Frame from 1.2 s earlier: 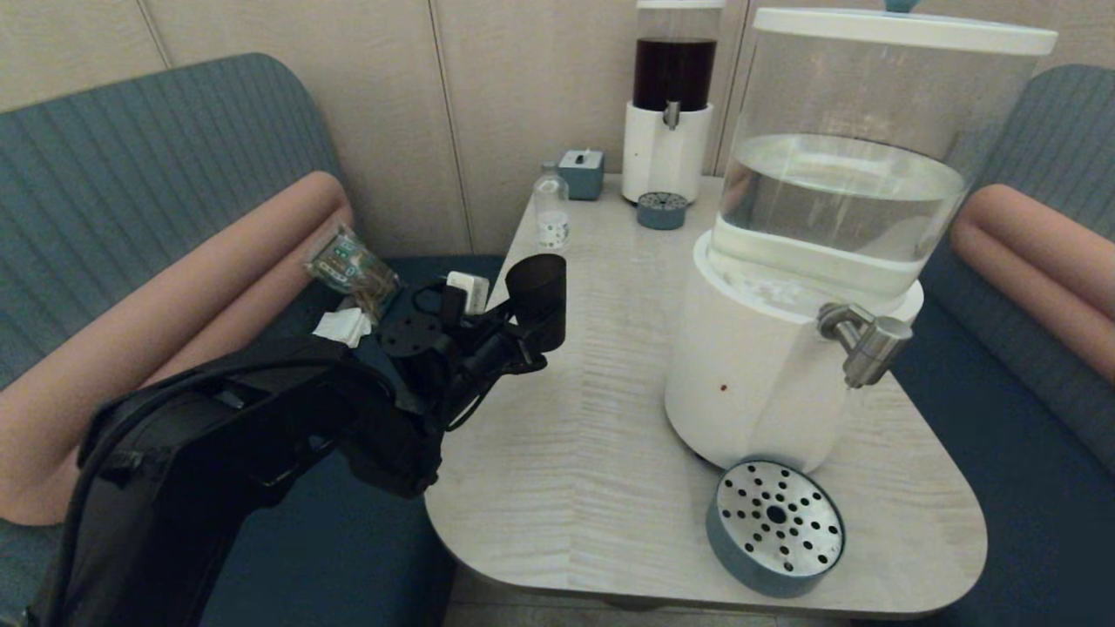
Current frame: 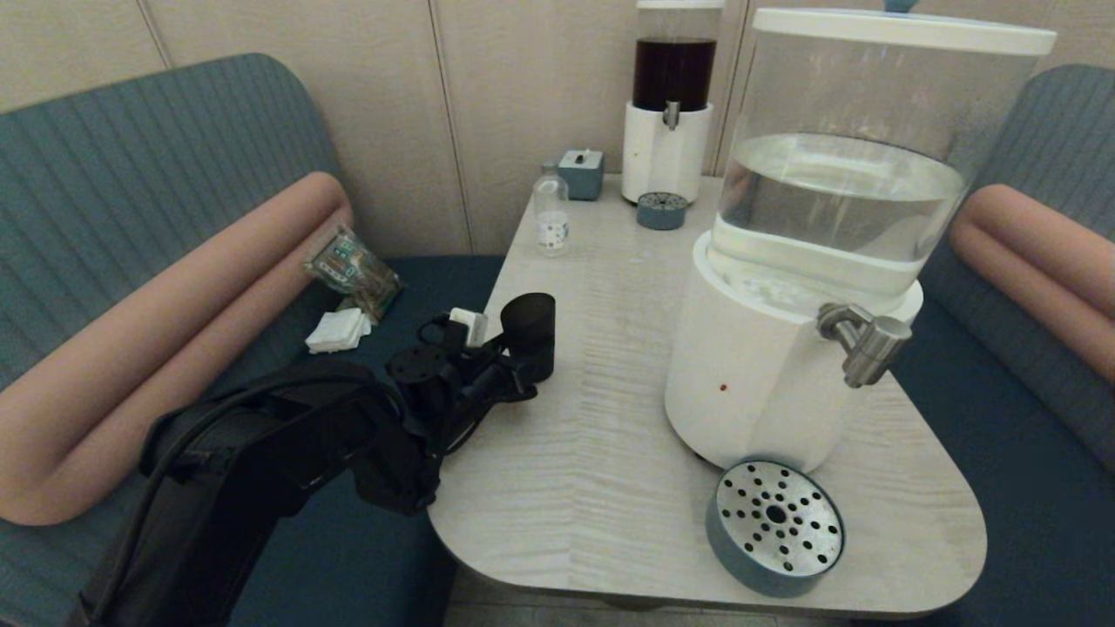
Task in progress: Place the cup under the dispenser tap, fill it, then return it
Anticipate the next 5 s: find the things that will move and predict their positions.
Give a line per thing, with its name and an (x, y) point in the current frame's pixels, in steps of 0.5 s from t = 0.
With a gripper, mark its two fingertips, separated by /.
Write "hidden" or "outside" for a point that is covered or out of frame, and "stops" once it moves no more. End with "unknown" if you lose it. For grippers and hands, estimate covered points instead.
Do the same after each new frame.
robot's left gripper: (518, 328)/(548, 336) (513, 329)/(553, 342) (507, 333)/(556, 348) (506, 359)/(559, 377) (483, 369)/(546, 387) (424, 357)/(499, 379) (338, 374)/(389, 390) (231, 340)/(233, 340) outside outside outside

